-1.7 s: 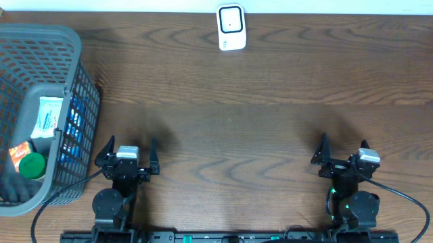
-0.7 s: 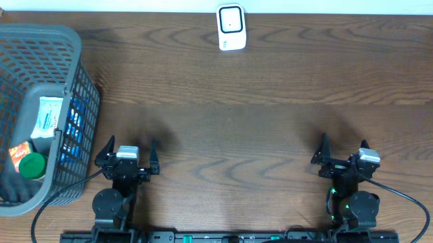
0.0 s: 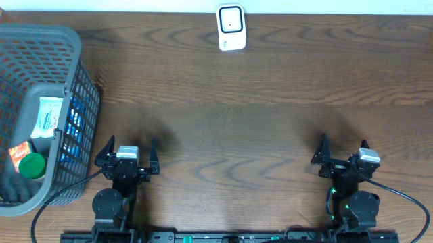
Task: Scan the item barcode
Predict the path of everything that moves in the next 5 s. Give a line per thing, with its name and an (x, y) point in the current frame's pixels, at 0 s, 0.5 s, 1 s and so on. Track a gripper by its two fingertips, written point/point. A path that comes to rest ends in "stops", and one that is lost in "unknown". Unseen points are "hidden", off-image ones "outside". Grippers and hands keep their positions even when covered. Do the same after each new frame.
robot's left gripper: (114, 137)/(151, 139) (114, 137)/(151, 139) (114, 137)/(151, 139) (114, 137)/(151, 139) (126, 134)/(162, 140) (128, 113)/(165, 115) (63, 85)/(109, 73) outside outside/(14, 115) (1, 178)/(21, 142) (21, 186)/(28, 152)

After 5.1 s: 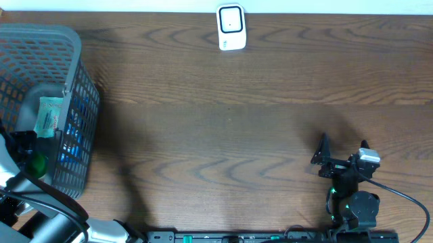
white jar with green lid: (33, 167) hidden hidden hidden (169, 82) (208, 98) (233, 113) (239, 116) (246, 115) stops
robot's left gripper: (23, 186)/(29, 152) (40, 187)/(42, 155) (40, 181)/(42, 160) (7, 132)/(8, 107) (109, 70)/(123, 51) (208, 92)/(231, 90) (222, 110)/(241, 113) (235, 111)/(255, 116) (231, 101)/(260, 112) (154, 45)/(199, 56) outside/(3, 71)

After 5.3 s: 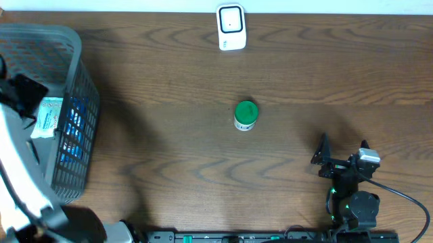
blue Oreo pack: (72, 130) (72, 130) (71, 128) (66, 116) (50, 70) (163, 96) (196, 107) (195, 111) stops
robot's left gripper: (13, 130)/(36, 97) (60, 141)/(86, 120) (75, 139)/(81, 135) (57, 117)/(59, 115) (41, 72)/(43, 69) (178, 106)/(181, 106) (194, 114)/(196, 114) (186, 111)/(208, 102) (44, 45)/(92, 25) (4, 112)/(30, 79) (32, 113)/(68, 102)

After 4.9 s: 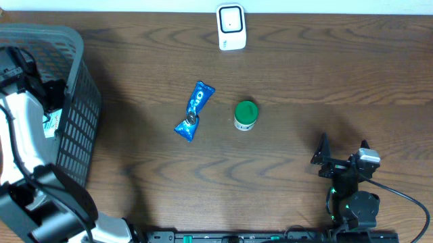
white jar with green lid: (246, 115) (246, 115) (246, 115) (246, 115) (246, 115) (246, 115) (242, 108) stops
pale teal wipes packet: (49, 117) (49, 117) (49, 117) (119, 108) (190, 98) (263, 114) (279, 125) stops
robot's left gripper: (29, 112)/(64, 98) (40, 113)/(75, 111) (54, 113)/(56, 113) (10, 82)/(12, 80) (170, 74)/(172, 75) (272, 112)/(274, 113) (284, 121)/(286, 122) (277, 102)/(299, 124) (195, 50)/(234, 68) outside/(18, 91) (22, 155)/(24, 120)

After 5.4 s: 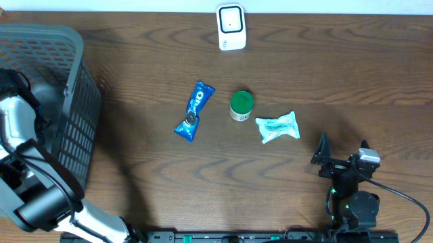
robot's left gripper: (29, 155)/(24, 125) (33, 160)/(28, 132) (30, 167)/(26, 147) (28, 169)/(27, 166) (23, 188)/(26, 160) (7, 189)/(14, 161) (8, 197)/(13, 168) (10, 202)/(10, 172) (11, 191)/(11, 177) (9, 151)/(9, 134) (58, 78)/(69, 64)

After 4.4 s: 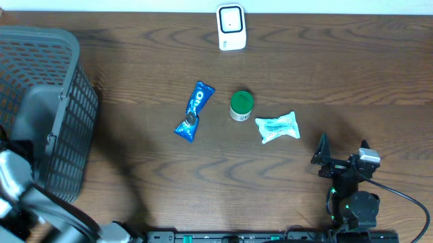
small orange packet: hidden hidden (154, 84) (165, 119) stops
robot's left gripper: (19, 167)/(18, 151) (20, 89)/(26, 71) (150, 100)/(167, 94) (147, 116)/(174, 105) (159, 103)/(160, 102) (150, 111)/(171, 103) (31, 37)/(81, 12) outside/(46, 60) outside/(3, 104) outside outside/(22, 160)
robot's right gripper: (325, 134)/(361, 140) (325, 134)/(361, 140) (325, 134)/(361, 140) (325, 134)/(361, 140) (325, 134)/(361, 140) (325, 134)/(361, 140) (325, 134)/(361, 140) (325, 134)/(361, 140) (340, 134)/(379, 145) (320, 133)/(354, 138) (325, 109)/(365, 119)

